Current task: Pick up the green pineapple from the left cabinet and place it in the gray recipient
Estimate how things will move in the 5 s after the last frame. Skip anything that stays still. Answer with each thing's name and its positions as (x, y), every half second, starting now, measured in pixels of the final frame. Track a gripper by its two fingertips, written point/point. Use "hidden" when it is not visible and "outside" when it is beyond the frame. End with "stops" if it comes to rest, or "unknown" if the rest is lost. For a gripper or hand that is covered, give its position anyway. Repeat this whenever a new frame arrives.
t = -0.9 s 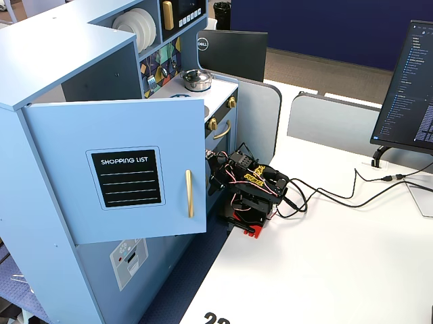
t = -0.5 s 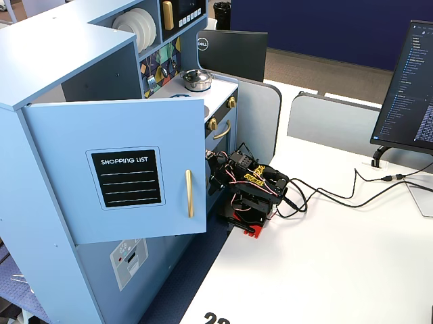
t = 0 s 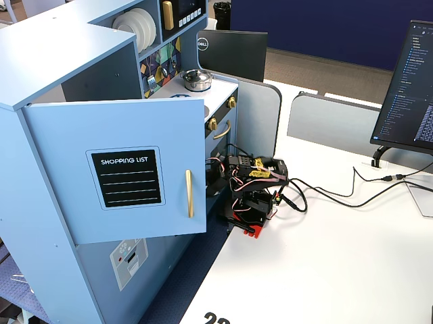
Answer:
green toy pineapple: hidden hidden hidden hidden hidden hidden (184, 91) (165, 94) hidden hidden hidden
black robot gripper: (191, 198)/(194, 201) (173, 178)/(171, 190) (161, 173)/(158, 186) (151, 171)/(147, 184) (143, 169)/(139, 181) (162, 139)/(157, 148) (182, 91)/(175, 98) (164, 95)/(158, 102) (155, 101)/(146, 112) (172, 106)/(163, 119) (187, 135)/(183, 144)

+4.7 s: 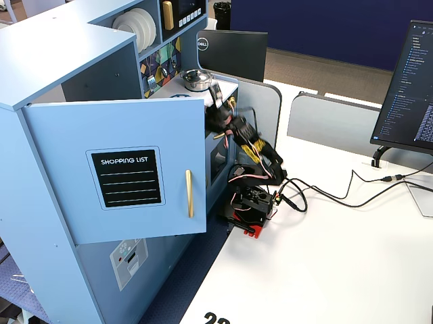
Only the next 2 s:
black robot gripper: (184, 108)/(177, 119) (189, 153)/(187, 160) (194, 198)/(196, 201) (207, 194)/(209, 196) (209, 193)/(211, 194)

